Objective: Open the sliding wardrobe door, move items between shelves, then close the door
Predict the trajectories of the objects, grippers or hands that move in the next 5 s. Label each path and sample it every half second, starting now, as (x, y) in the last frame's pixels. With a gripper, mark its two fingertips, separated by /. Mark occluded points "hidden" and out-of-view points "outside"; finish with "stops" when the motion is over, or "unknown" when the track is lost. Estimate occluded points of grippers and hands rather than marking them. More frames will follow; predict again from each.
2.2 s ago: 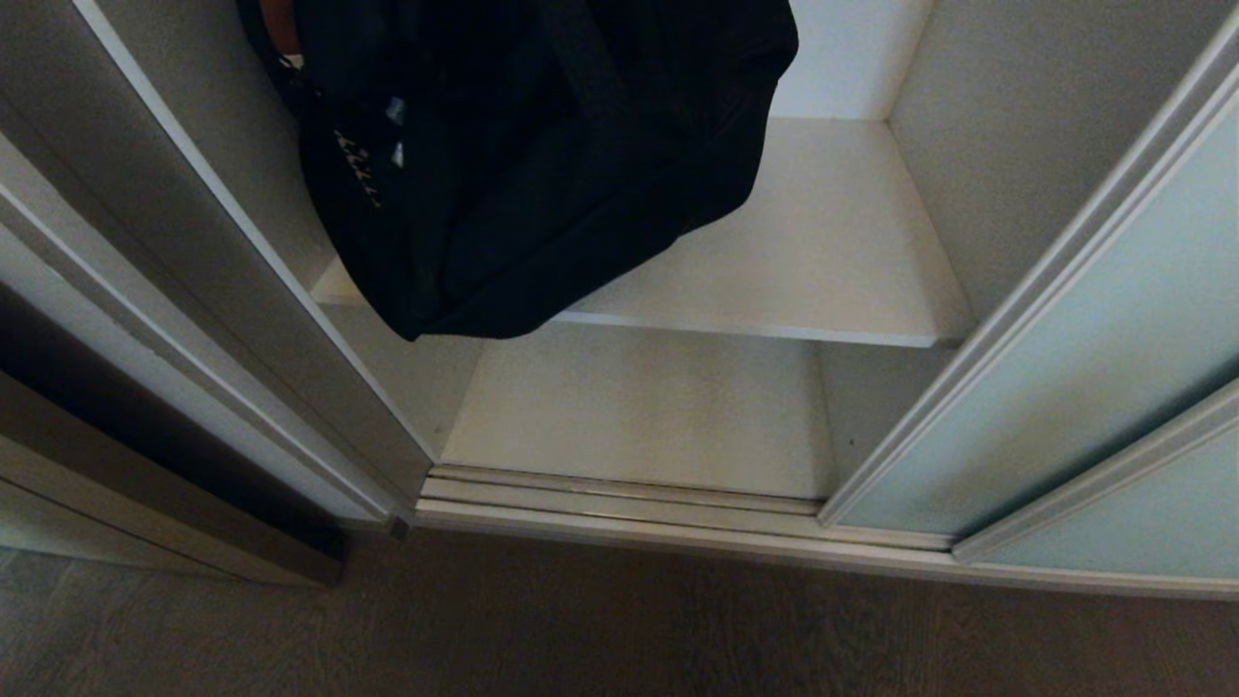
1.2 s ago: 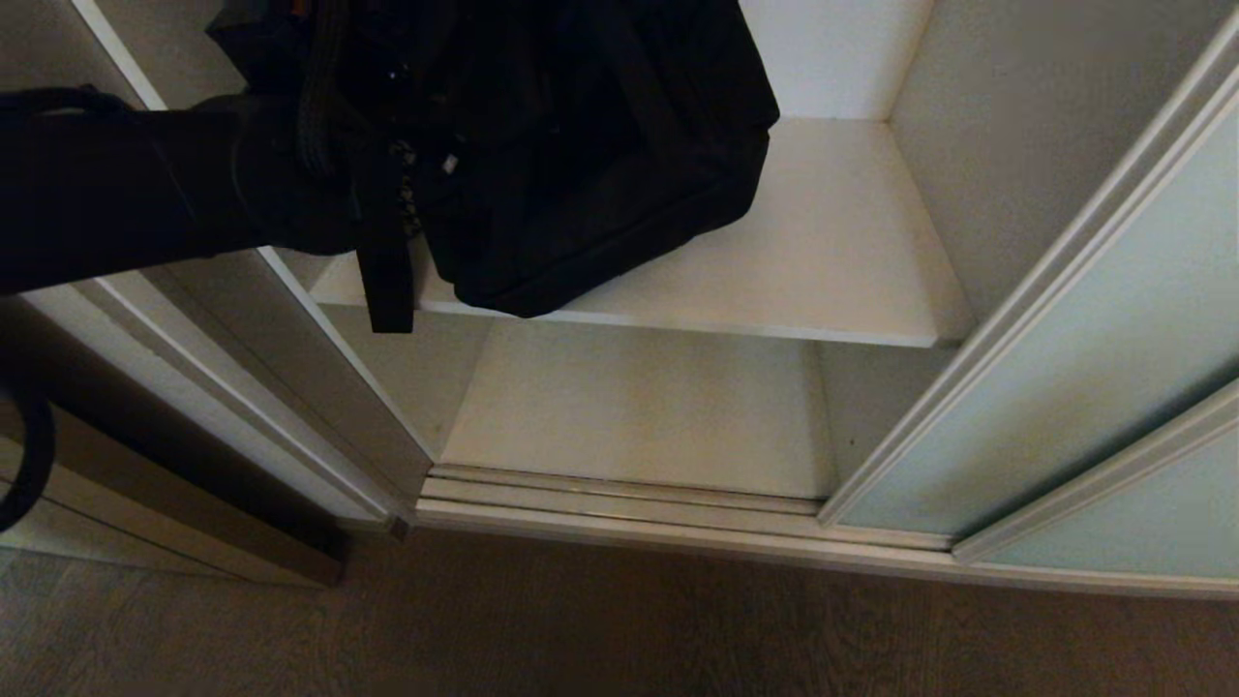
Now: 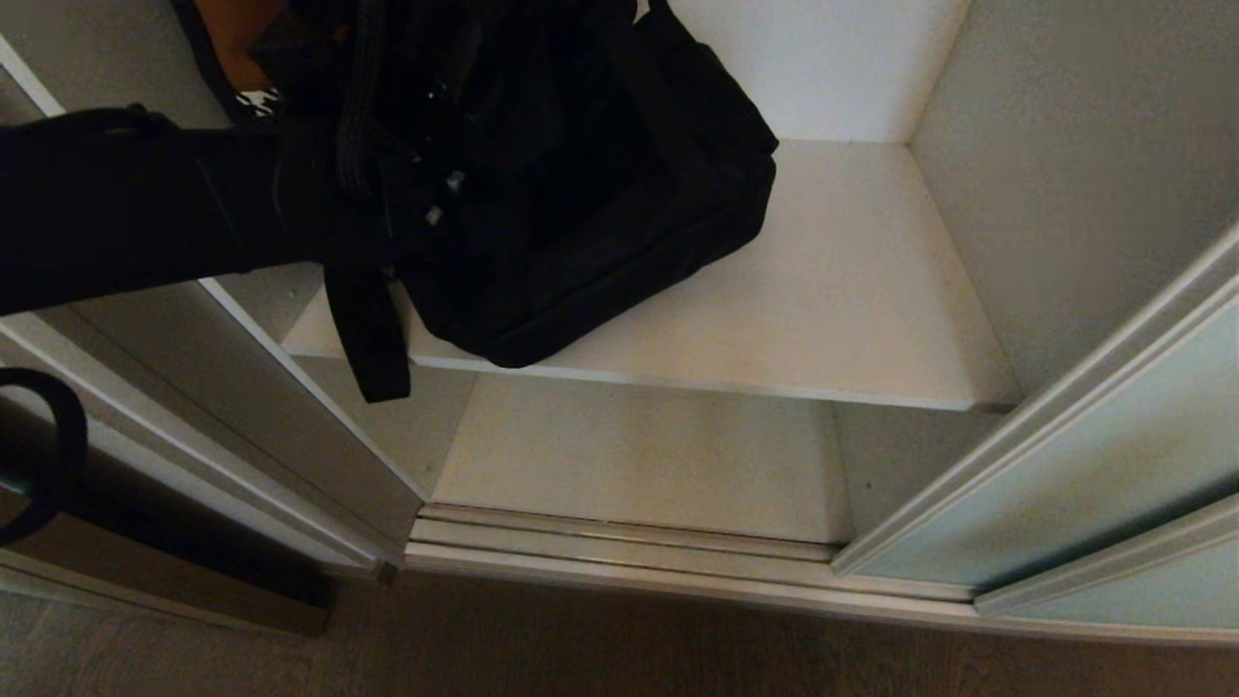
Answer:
black fabric bag: (575, 182) (581, 202) (588, 222) (591, 237) (591, 244) (591, 244) (591, 244) (591, 244) (591, 244) (591, 244) (591, 233)
left gripper: (631, 6)/(637, 29) (667, 25)/(667, 55) (704, 45)/(697, 81) (668, 42)/(661, 89) (595, 24)/(596, 81) (538, 7)/(553, 62) outside outside outside outside outside

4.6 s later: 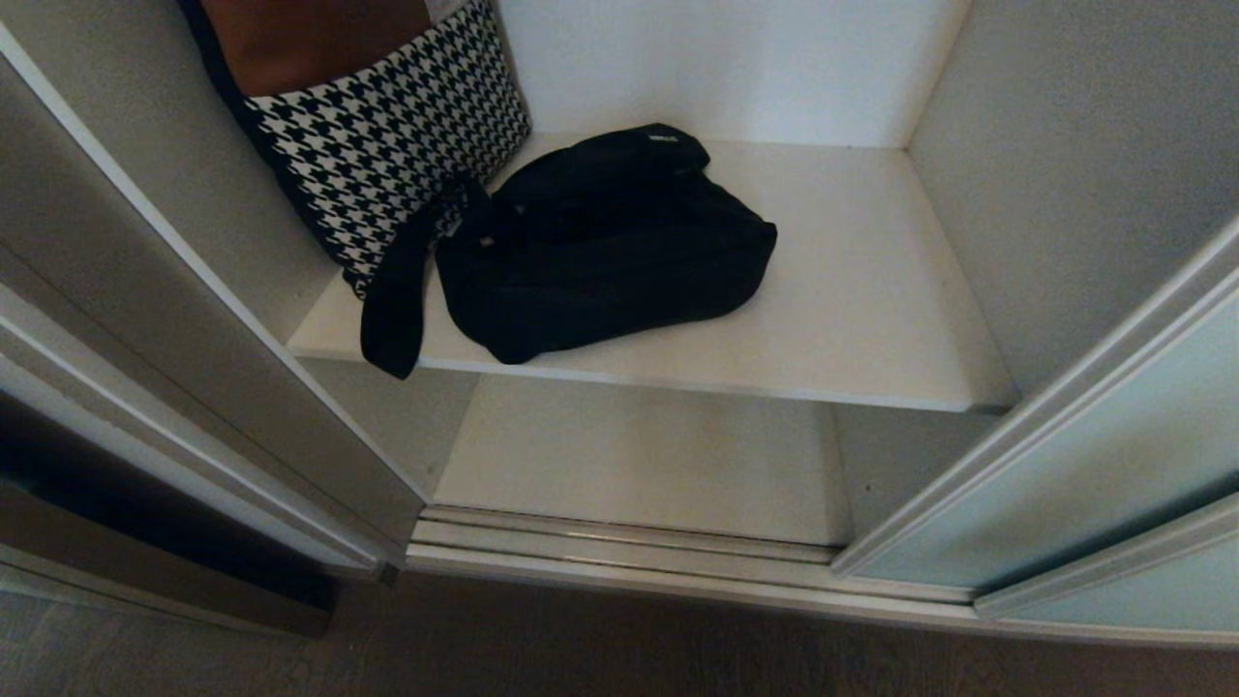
black fabric bag: (591, 244) (592, 231) (594, 204) (596, 182) stops
frosted glass sliding door: (1154, 581) (1151, 558) (1148, 511) (1145, 469) stops

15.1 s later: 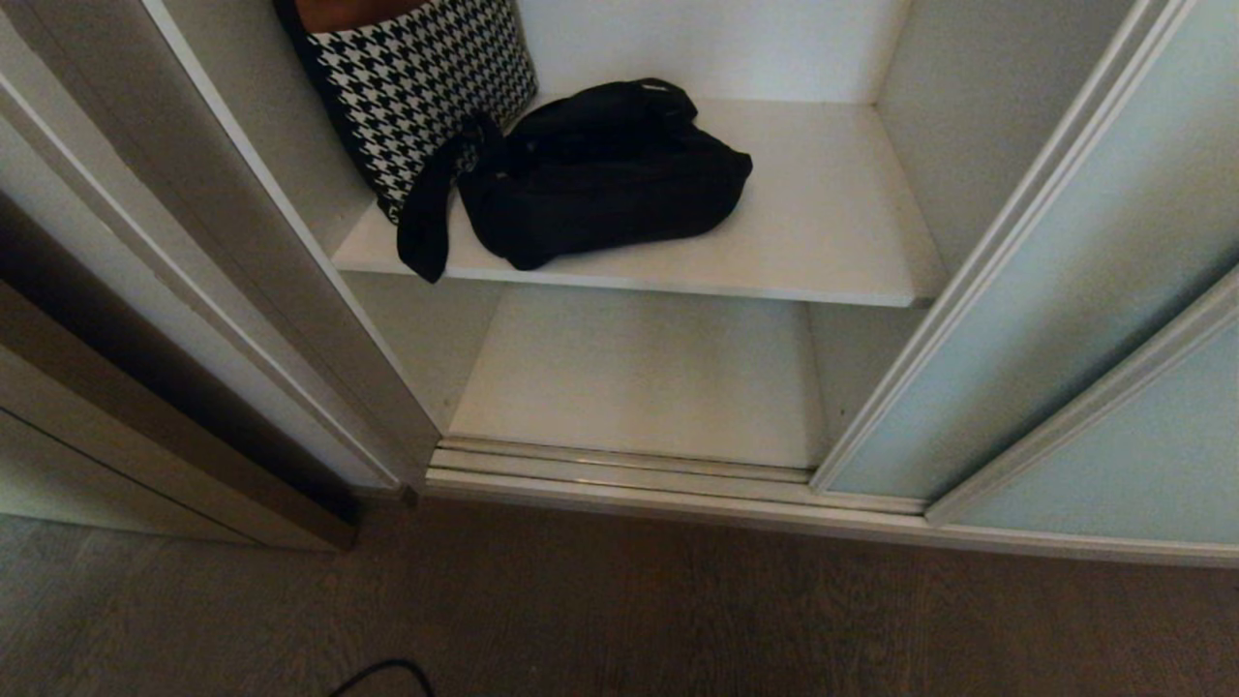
frosted glass sliding door: (1138, 447) (1121, 404) (1094, 342) (1058, 305) (1031, 291) (1006, 282) stops
right gripper: outside (1229, 234)/(1222, 242) outside outside outside outside outside outside (1195, 174)/(1181, 186) (1155, 134)/(1142, 146) (1066, 87)/(1054, 99)

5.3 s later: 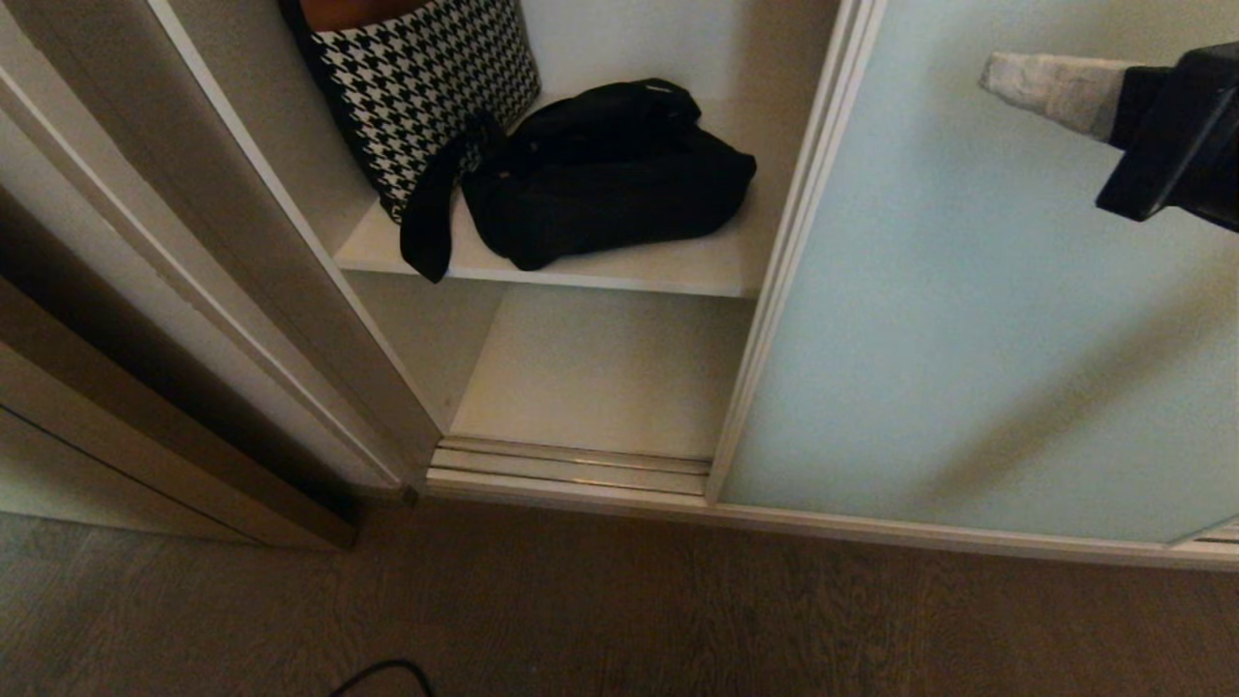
frosted glass sliding door: (1009, 283) (1009, 283) (1009, 283) (1006, 283) (996, 278) (971, 270) (942, 260) (924, 254) (916, 252) stops
right gripper: (993, 68)/(982, 79) (921, 103)/(913, 114) (850, 139)/(845, 148) (837, 139)/(831, 148) (819, 136)/(813, 146) (809, 97)/(801, 110) (803, 52)/(794, 68) outside outside outside outside

